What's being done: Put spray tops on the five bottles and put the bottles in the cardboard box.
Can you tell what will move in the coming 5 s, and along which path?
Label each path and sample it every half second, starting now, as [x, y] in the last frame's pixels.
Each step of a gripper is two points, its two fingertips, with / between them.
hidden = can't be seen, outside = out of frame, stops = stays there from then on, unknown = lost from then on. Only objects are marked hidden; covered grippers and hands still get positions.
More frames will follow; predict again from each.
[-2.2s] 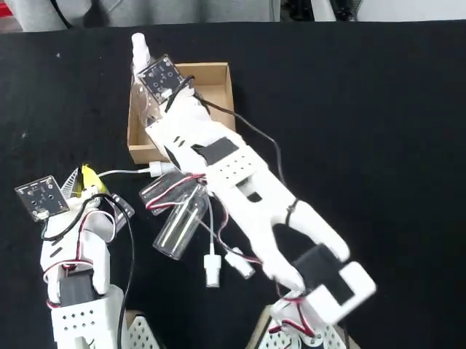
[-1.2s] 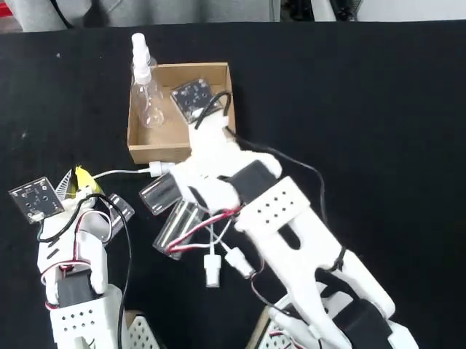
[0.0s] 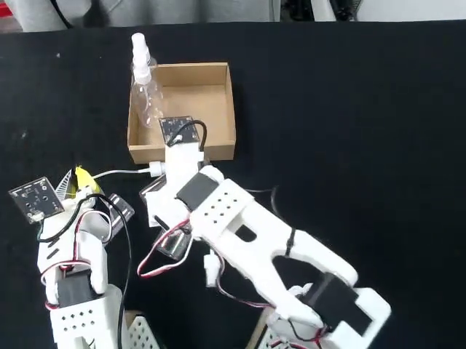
clear plastic bottle: [183, 222] [183, 222] [182, 214] [193, 214] [214, 211] [232, 206] [243, 198] [234, 191] [232, 191] [230, 192] [228, 192]
clear plastic bottle: [174, 186] [174, 186] [158, 185] stops
white spray top with tube: [212, 251] [212, 251] [212, 251] [217, 251] [224, 252] [224, 252] [224, 252] [214, 251] [210, 251] stops
white spray top with tube: [142, 171] [142, 171] [132, 170] stops
right gripper: [165, 201]/[205, 198] [166, 207]/[208, 209] [166, 202]/[208, 207] [178, 206]/[210, 205] [196, 207]/[225, 196] [213, 204]/[240, 188] [228, 199]/[255, 185] [236, 197]/[262, 184] [229, 195]/[258, 179] [217, 194]/[248, 176] [212, 195]/[242, 176]

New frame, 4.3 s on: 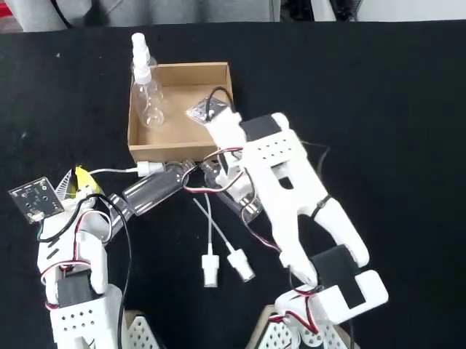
clear plastic bottle: [232, 191] [229, 192] [226, 193] [223, 194] [224, 196] [227, 204] [245, 197] [272, 182] [299, 170] [327, 157] [352, 150]
left gripper: [73, 168]/[79, 166] [73, 168]/[79, 166] [73, 168]/[79, 166] [73, 168]/[79, 166] [73, 168]/[79, 166] [73, 168]/[79, 166] [73, 168]/[79, 166] [84, 174]/[90, 173] [112, 190]/[118, 191] [140, 206]/[146, 209] [167, 219]/[172, 227]
right gripper: [218, 194]/[250, 176] [214, 195]/[244, 176] [209, 196]/[239, 176] [205, 196]/[234, 177] [207, 198]/[232, 180] [209, 205]/[235, 187] [226, 197]/[254, 181] [254, 179]/[284, 168] [283, 161]/[315, 157] [312, 143]/[347, 146] [339, 133]/[374, 141]

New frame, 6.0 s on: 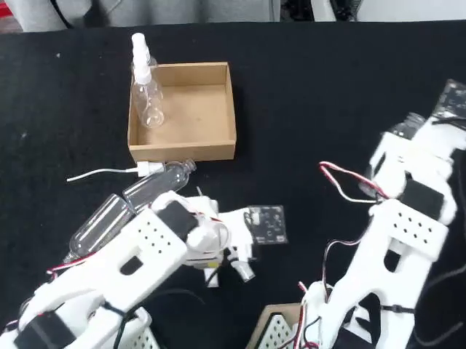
clear plastic bottle: [393, 154] [422, 162] [424, 163] [424, 163] [424, 163] [424, 163] [424, 163] [415, 158] [405, 153] [388, 148] [364, 144]
white spray top with tube: [231, 248] [231, 248] [231, 248] [229, 248] [228, 250] [221, 242] hidden hidden hidden hidden [195, 133]
white spray top with tube: [209, 251] [209, 251] [209, 251] [209, 251] [209, 251] [209, 251] [200, 254] [178, 264] [165, 272] stops
left gripper: [216, 240]/[217, 262] [234, 249]/[231, 271] [244, 254]/[240, 278] [245, 257]/[241, 280] [246, 264]/[242, 278] [242, 256]/[240, 267] [235, 235]/[232, 247] [236, 209]/[237, 221] [238, 185]/[246, 196] [221, 149]/[235, 156] [189, 109]/[209, 111]
right gripper: [383, 135]/[417, 150] [414, 142]/[446, 161] [417, 142]/[447, 163] [417, 142]/[447, 163] [417, 142]/[447, 163] [417, 142]/[447, 163] [417, 142]/[447, 163] [407, 138]/[439, 156] [396, 133]/[429, 148] [376, 128]/[411, 141] [349, 126]/[386, 134]

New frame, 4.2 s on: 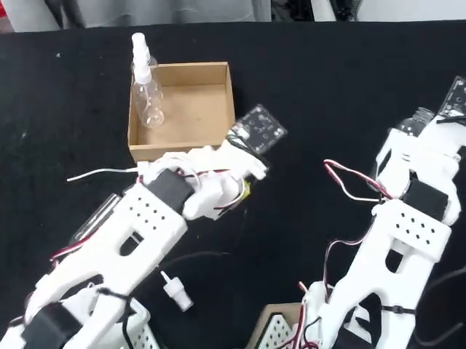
clear plastic bottle: [402, 151] [379, 146] [353, 144] [330, 146] [312, 150] [290, 152] [267, 156] [239, 164] [231, 163] [230, 160] [229, 159]
white spray top with tube: hidden [200, 137] [185, 125] [161, 109] [150, 104] [149, 103] [143, 100] [132, 98] [131, 97] [134, 98] [129, 99]
left gripper: [239, 176]/[249, 185] [209, 130]/[226, 136] [174, 103]/[194, 101] [144, 91]/[161, 82] [130, 88]/[142, 77] [125, 87]/[137, 75] [117, 86]/[128, 73] [105, 85]/[113, 71] [105, 86]/[113, 72] [107, 88]/[115, 74] [102, 89]/[109, 74]
right gripper: [392, 131]/[425, 145] [366, 127]/[401, 138] [337, 127]/[374, 133] [312, 132]/[349, 133] [293, 141]/[331, 137] [271, 150]/[308, 139] [247, 158]/[283, 140] [218, 170]/[251, 146] [210, 167]/[241, 141] [209, 164]/[240, 138] [208, 163]/[239, 137]

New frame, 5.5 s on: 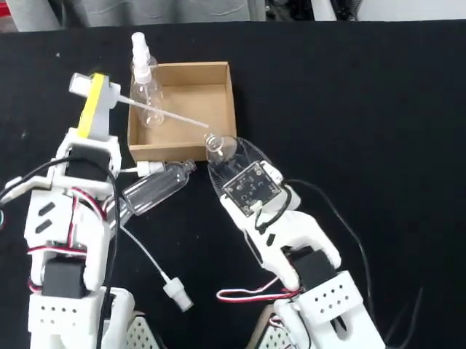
white spray top with tube: [123, 99] [128, 107] [143, 114] [161, 121] [183, 128] [202, 137] [212, 147] [214, 146] [215, 145] [215, 144] [213, 140]
left gripper: [95, 90]/[100, 74] [100, 98]/[107, 83] [116, 104]/[126, 89] [135, 110]/[149, 96] [158, 118]/[176, 106] [179, 125]/[204, 119] [190, 128]/[222, 129] [186, 128]/[219, 127] [172, 118]/[203, 115] [157, 108]/[186, 102] [125, 111]/[151, 96]

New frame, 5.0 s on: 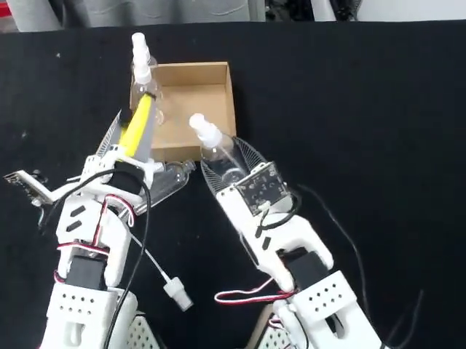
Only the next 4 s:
clear plastic bottle: [223, 159] [205, 174] [205, 167] [209, 165] [216, 163] [222, 162] [226, 163] [218, 147] [194, 124]
white spray top with tube: [214, 139] [196, 159] [202, 167] [211, 172] [218, 169] [224, 166] [227, 164] [217, 146] [192, 115]
left gripper: [124, 110]/[150, 95] [143, 122]/[170, 111] [163, 129]/[196, 129] [171, 130]/[204, 133] [133, 136]/[164, 132] [95, 143]/[125, 132] [77, 154]/[104, 138] stops
right gripper: [201, 160]/[234, 136] [186, 180]/[216, 151] [190, 183]/[219, 151] [193, 182]/[220, 150] [199, 177]/[228, 148] [204, 172]/[236, 146] [208, 173]/[240, 146] [198, 163]/[232, 129] [174, 134]/[208, 107]

